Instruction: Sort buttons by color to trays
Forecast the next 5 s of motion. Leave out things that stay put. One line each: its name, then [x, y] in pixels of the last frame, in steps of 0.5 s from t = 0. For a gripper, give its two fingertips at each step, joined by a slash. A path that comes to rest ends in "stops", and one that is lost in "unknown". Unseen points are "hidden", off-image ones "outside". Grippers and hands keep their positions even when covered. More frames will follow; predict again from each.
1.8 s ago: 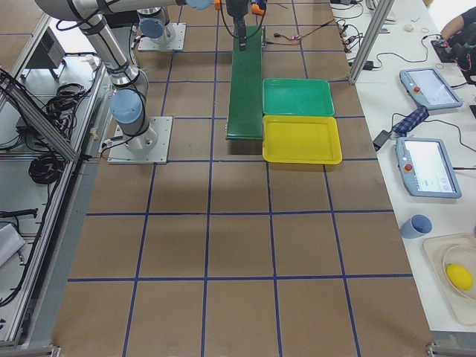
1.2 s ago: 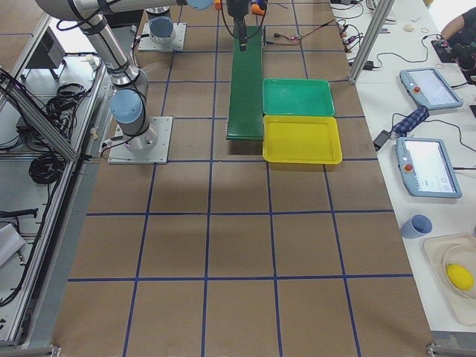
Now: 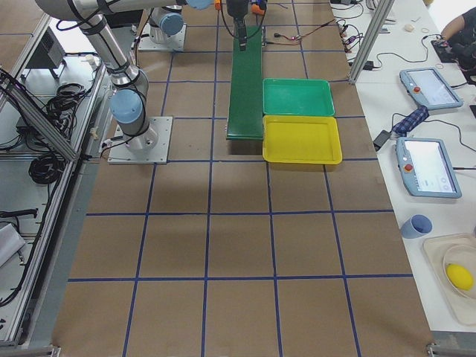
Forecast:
orange cylinder: [257, 9] hidden hidden hidden hidden [251, 19] [249, 26] [248, 32] [249, 32] [250, 34] [247, 38]
robot's left gripper: [266, 1]/[260, 8] [266, 8]/[260, 14] [263, 12]/[258, 16] [263, 10]/[260, 13] [262, 14]/[256, 17] [253, 23]/[247, 26] [251, 32]/[244, 35] [252, 33]/[243, 38] [258, 20]/[246, 28] [262, 1]/[255, 9] outside/[262, 2]

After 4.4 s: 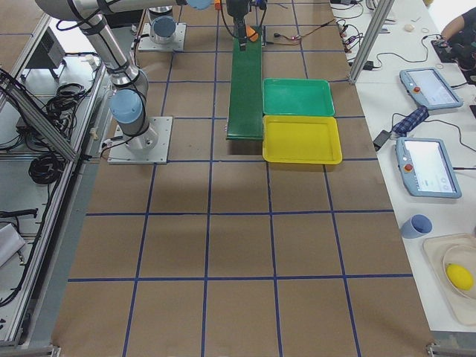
orange cylinder: [251, 33] [248, 37] [245, 41] [246, 42] [248, 43] [247, 45] [247, 47] [246, 49] [246, 51] [246, 53] [245, 55]
yellow push button: hidden hidden hidden hidden hidden hidden hidden [255, 10] [254, 16] [251, 24] [249, 32]
robot's left gripper: [261, 5]/[252, 13] outside/[261, 2] outside/[264, 5] [265, 2]/[265, 9] [263, 6]/[262, 10] [261, 6]/[261, 8] [266, 1]/[265, 3] [267, 8]/[264, 10] [259, 20]/[257, 23] [253, 30]/[252, 33] [252, 31]/[252, 37]

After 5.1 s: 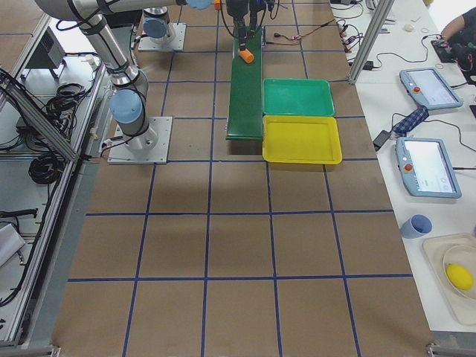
orange cylinder: [245, 55] [245, 57] [245, 59] [245, 61] [245, 63] [245, 65] [245, 67] [245, 69] [245, 72] [245, 74] [245, 76]
yellow push button: [248, 33] [248, 36] [247, 38] [247, 39] [247, 41] [247, 43] [247, 45] [247, 47] [247, 49] [247, 51] [246, 53]
robot's left gripper: [253, 29]/[253, 36] [256, 10]/[258, 18] outside/[244, 4] outside/[234, 2] outside/[235, 6] [242, 5]/[236, 11] [243, 7]/[238, 13] [242, 8]/[239, 11] [254, 4]/[252, 7] [268, 9]/[267, 12] [262, 24]/[263, 28]

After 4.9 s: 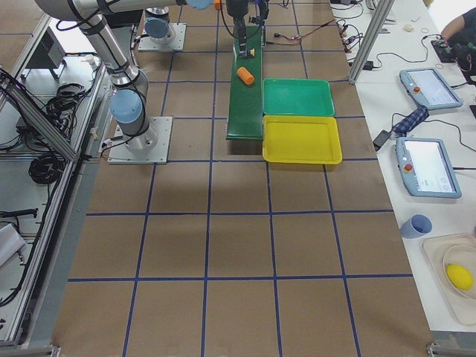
orange cylinder: [245, 76] [245, 78] [245, 81] [245, 83] [245, 86] [245, 88] [245, 91] [245, 93] [245, 96] [245, 99] [245, 102]
yellow push button: [246, 53] [246, 55] [246, 57] [246, 59] [246, 62] [246, 64] [246, 66] [246, 69] [246, 71] [246, 73] [246, 75]
green push button: [257, 20] [255, 26] [253, 33] [252, 37] [251, 39] [251, 41] [250, 42] [250, 44] [250, 46] [250, 48] hidden
robot's left gripper: [263, 23]/[264, 26] [256, 33]/[257, 37] [258, 24]/[261, 31] outside/[248, 6] outside outside/[225, 0] outside/[232, 4] outside outside [228, 1]/[215, 2] [229, 4]/[216, 5]

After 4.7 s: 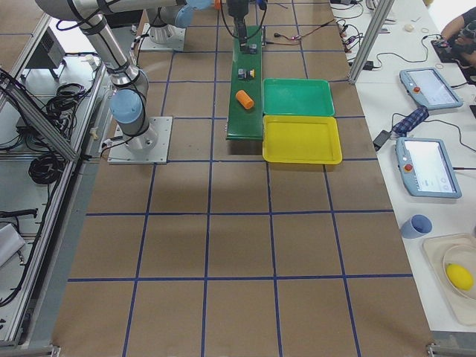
orange cylinder: [245, 100] [244, 102] [244, 105] [244, 108] [245, 111] [247, 113] [248, 114] [248, 117] [248, 120] [249, 122] [250, 124]
yellow push button: [246, 74] [246, 76] [246, 79] [246, 81] [246, 83] [246, 86] [246, 89] [246, 91] [246, 94] [250, 96] [267, 100]
orange cylinder: [218, 4] [224, 4] [230, 3] [236, 2] hidden hidden hidden hidden hidden hidden hidden
robot's left gripper: [228, 2]/[216, 3] [230, 4]/[218, 6] [229, 5]/[222, 6] [240, 4]/[233, 6] [256, 11]/[248, 13] [257, 20]/[249, 23] [255, 29]/[247, 31] [257, 27]/[243, 30] [262, 16]/[249, 21] outside/[258, 4] outside
robot's right gripper: [240, 37]/[243, 50] [245, 46]/[248, 60] [247, 70]/[250, 84] [245, 79]/[248, 93] [245, 80]/[247, 94] [245, 80]/[246, 94] [246, 81]/[246, 94] [244, 82]/[244, 95] [242, 86]/[242, 99] [242, 93]/[242, 99] [255, 93]/[255, 99]

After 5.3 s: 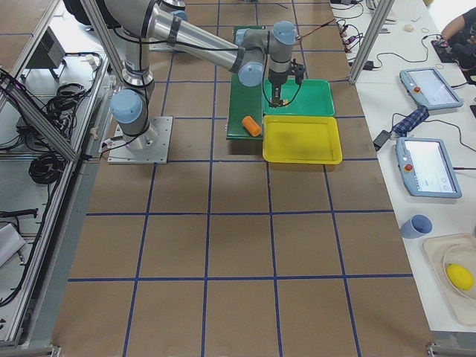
orange cylinder: [251, 126] [253, 128] [255, 130] [248, 146] [238, 164] [239, 180] [242, 195] [243, 204] [245, 213] stops
yellow push button: [279, 103] [281, 123] [282, 144] [283, 148] stops
green push button: hidden hidden hidden hidden hidden hidden [249, 89] [249, 92] [249, 95] [250, 97] [250, 99]
robot's left gripper: outside outside outside/[253, 4] [253, 1]/[251, 4] outside [254, 5]/[254, 7] [248, 19]/[248, 21] [248, 30]/[248, 33] [250, 34]/[249, 38] [256, 13]/[257, 20] outside/[252, 4]
robot's right gripper: [274, 100]/[274, 106] [284, 119]/[285, 127] [283, 120]/[284, 134] [279, 117]/[280, 132] [271, 111]/[272, 126] [257, 103]/[257, 118] [253, 94]/[252, 109] [250, 88]/[248, 102] [249, 87]/[247, 102] [251, 87]/[250, 102] [252, 90]/[251, 104]

